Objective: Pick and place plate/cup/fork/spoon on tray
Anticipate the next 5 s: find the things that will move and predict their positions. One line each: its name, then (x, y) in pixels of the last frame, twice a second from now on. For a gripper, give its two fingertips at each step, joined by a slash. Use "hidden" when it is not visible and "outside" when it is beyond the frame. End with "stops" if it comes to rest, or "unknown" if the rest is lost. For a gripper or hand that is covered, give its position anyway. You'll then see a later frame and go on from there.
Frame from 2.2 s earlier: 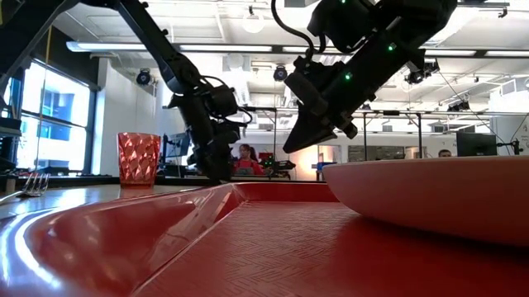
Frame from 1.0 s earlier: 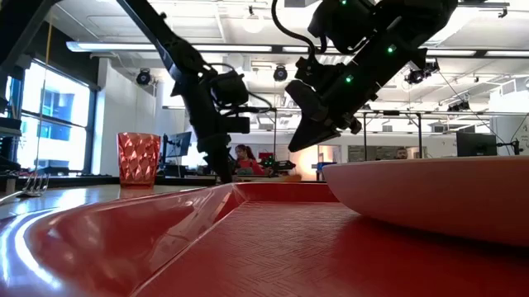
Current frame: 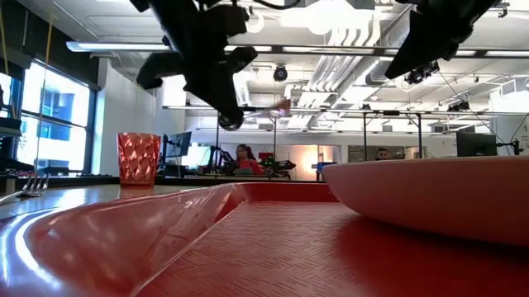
metal spoon: (251, 116) (241, 170) (279, 206) (290, 208) (296, 210) stops
metal fork: (22, 191) (22, 191) (22, 191) (22, 191) (22, 191) (22, 191) (22, 191) (40, 192) (123, 136) (220, 128) (225, 159)
robot's left gripper: (236, 119)/(236, 119) (257, 151)/(257, 151) (261, 167)/(254, 169) (214, 140)/(201, 143) (102, 155)/(105, 157) (11, 170)/(20, 174) outside/(22, 191) (24, 201)/(32, 202) (129, 139)/(130, 138) (252, 156)/(253, 154) (271, 166)/(274, 163)
robot's right gripper: (388, 76)/(388, 76) (388, 82)/(388, 82) (384, 89)/(384, 89) (393, 107)/(393, 107) (395, 116)/(395, 116) (394, 115)/(395, 115) (390, 114)/(390, 114) (391, 118)/(391, 118) (392, 118)/(392, 118) (398, 122)/(398, 122) (398, 122)/(398, 122)

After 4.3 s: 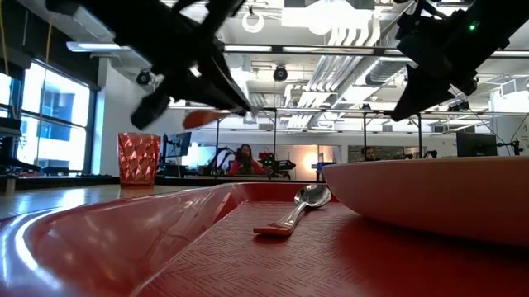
metal fork: (218, 116) (223, 146) (229, 177) (252, 199) (269, 206) stops
red translucent faceted cup: (138, 158) (138, 158) (138, 158) (138, 158) (138, 158) (138, 158) (138, 158) (155, 158) (221, 109) (284, 56) (303, 60)
robot's left gripper: (246, 112)/(247, 111) (269, 169)/(271, 167) (264, 175)/(278, 160) (212, 132)/(224, 120) (149, 94)/(157, 94) (135, 121)/(144, 123) (125, 141)/(138, 143) (144, 140)/(144, 140) (205, 89)/(205, 89) (260, 39)/(261, 39) (281, 44)/(281, 44)
robot's right gripper: (393, 119)/(394, 119) (397, 121)/(398, 121) (398, 122)/(399, 122) (391, 118)/(391, 118) (348, 136)/(348, 136) (349, 140)/(350, 140) (354, 143)/(354, 143) (352, 139)/(352, 139) (340, 103)/(340, 103) (315, 1)/(320, 4) (300, 13)/(305, 8)

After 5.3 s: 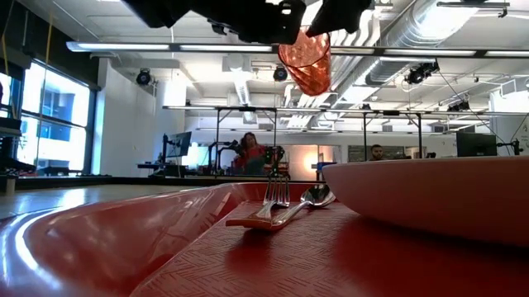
red translucent faceted cup: (306, 59) (303, 64) (339, 97) (484, 113) hidden hidden hidden hidden hidden hidden hidden
robot's left gripper: (288, 37)/(288, 37) (297, 24)/(297, 24) (296, 33)/(296, 33) (277, 56)/(277, 56) (244, 18)/(245, 18) (238, 4)/(240, 0) outside outside (159, 32)/(158, 30) (154, 39)/(154, 39) (145, 51)/(145, 51)
robot's right gripper: (307, 35)/(312, 26) (310, 42)/(312, 38) (341, 78)/(341, 78) (502, 89)/(502, 89) outside outside (415, 22)/(415, 34) outside (399, 1)/(389, 19) (405, 40)/(397, 54) (415, 60)/(408, 73)

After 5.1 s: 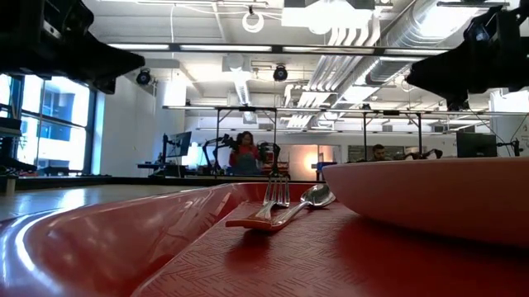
robot's left gripper: (145, 60)/(145, 60) (143, 74)/(143, 74) (136, 83)/(136, 83) (141, 89)/(141, 89) stops
robot's right gripper: (412, 68)/(407, 79) (410, 73)/(406, 80) (406, 78)/(404, 85) stops

